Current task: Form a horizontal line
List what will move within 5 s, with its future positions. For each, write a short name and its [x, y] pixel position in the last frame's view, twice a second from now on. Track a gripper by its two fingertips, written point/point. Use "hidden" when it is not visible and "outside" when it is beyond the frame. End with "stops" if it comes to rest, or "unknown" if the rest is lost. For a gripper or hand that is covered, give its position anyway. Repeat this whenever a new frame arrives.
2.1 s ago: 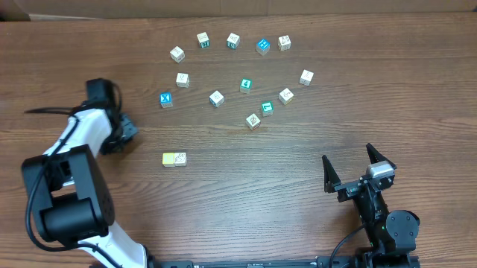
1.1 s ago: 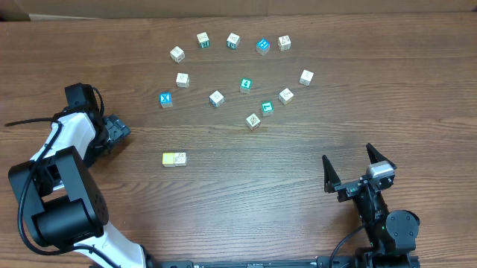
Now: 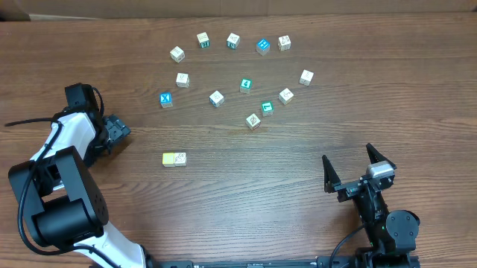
robot's right gripper: [326, 156]/[366, 144] [327, 155]/[367, 144] [331, 156]/[371, 144] [351, 136]/[399, 121] [357, 45]/[407, 35] [321, 24]/[358, 24] [310, 44]/[310, 44] [275, 97]/[276, 97] [260, 113]/[269, 113] [255, 116]/[270, 116] [247, 121]/[264, 119]

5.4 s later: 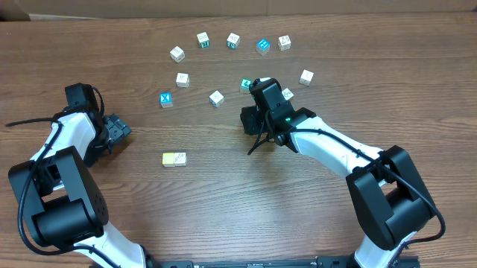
robot's right gripper: [244, 117]/[262, 113] [245, 119]/[263, 115] [244, 123]/[262, 119] [239, 128]/[254, 124] [234, 121]/[264, 113] [239, 118]/[258, 114] [245, 120]/[256, 118] [244, 122]/[252, 120] [245, 122]/[252, 120] [244, 125]/[250, 124] [240, 118]/[247, 116]

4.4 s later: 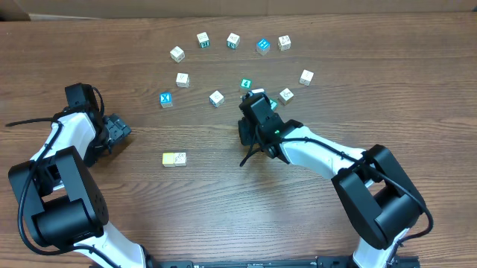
robot's right gripper: [246, 125]/[253, 124] [239, 119]/[246, 118] [241, 124]/[248, 124] [242, 129]/[248, 130] [223, 145]/[230, 144] [215, 154]/[221, 153] [215, 154]/[222, 153] [212, 154]/[224, 153] [208, 148]/[222, 146] [223, 134]/[237, 134] [229, 137]/[246, 137]

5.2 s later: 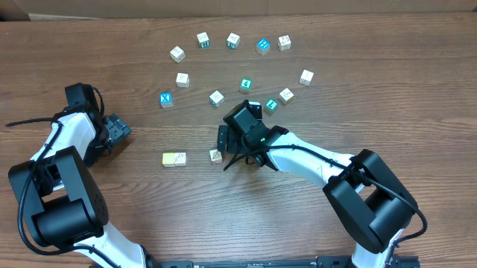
white block with red side: [215, 156] [215, 156] [215, 156] [215, 156] [215, 156] [215, 156] [215, 156] [214, 156] [212, 157] [208, 158] [203, 159]
robot's right gripper: [222, 137]/[254, 138] [239, 139]/[239, 139] [241, 109]/[241, 109] [245, 122]/[245, 122] [246, 133]/[246, 133] [235, 148]/[235, 148] [227, 154]/[227, 154] [226, 154]/[226, 154] [221, 154]/[221, 154] [221, 158]/[221, 158] [215, 159]/[215, 159]

